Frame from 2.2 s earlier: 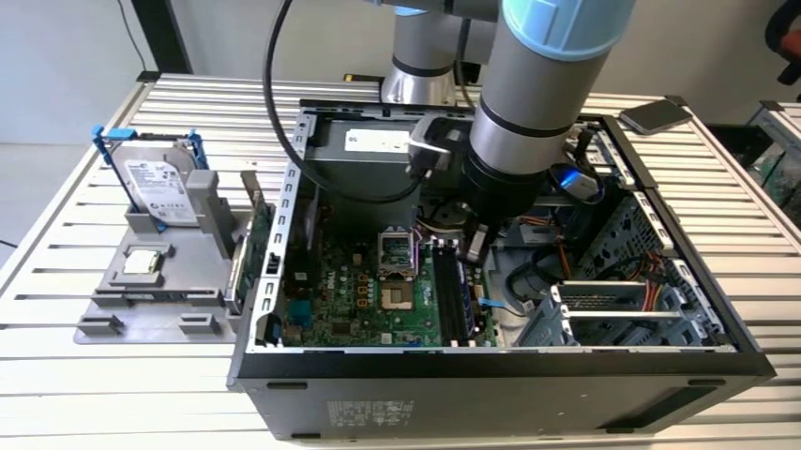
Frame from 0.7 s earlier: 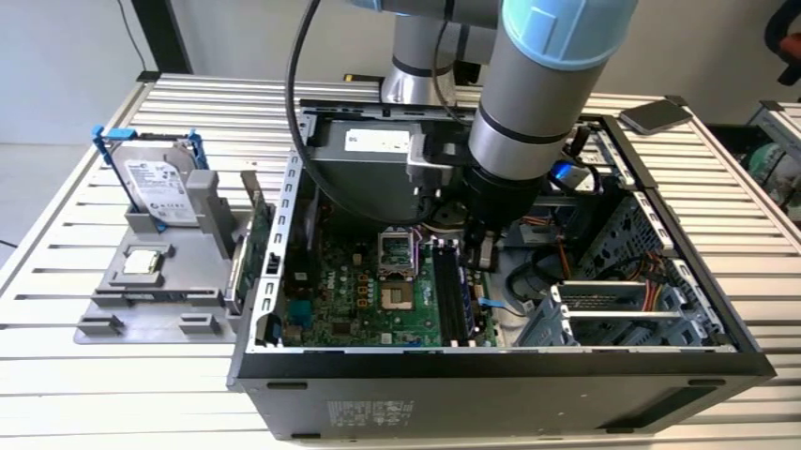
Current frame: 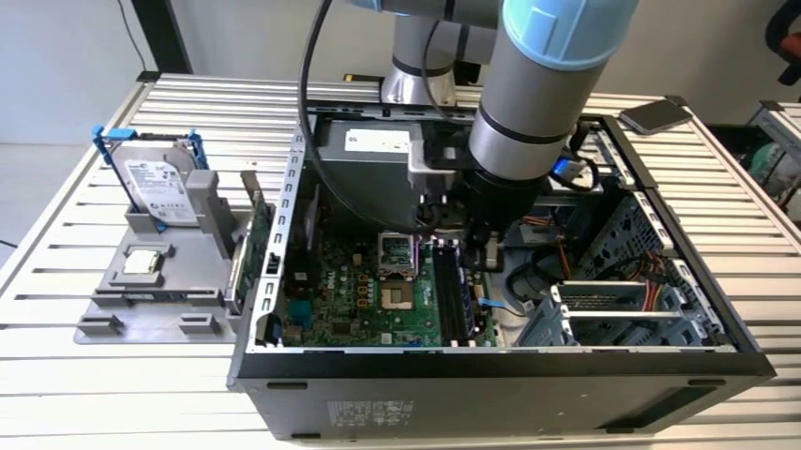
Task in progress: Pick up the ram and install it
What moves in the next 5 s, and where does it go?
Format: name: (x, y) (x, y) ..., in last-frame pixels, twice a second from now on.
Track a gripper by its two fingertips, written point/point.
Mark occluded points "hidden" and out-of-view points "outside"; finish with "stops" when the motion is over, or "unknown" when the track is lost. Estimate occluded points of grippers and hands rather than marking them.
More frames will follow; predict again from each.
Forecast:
gripper: (467, 263)/(467, 263) (467, 264)/(467, 264) (468, 266)/(468, 266) (467, 270)/(467, 270) (466, 274)/(466, 274) (464, 278)/(464, 278) (466, 273)/(466, 273) (470, 262)/(470, 262) (474, 250)/(474, 250) (478, 238)/(478, 238) (483, 224)/(483, 224)

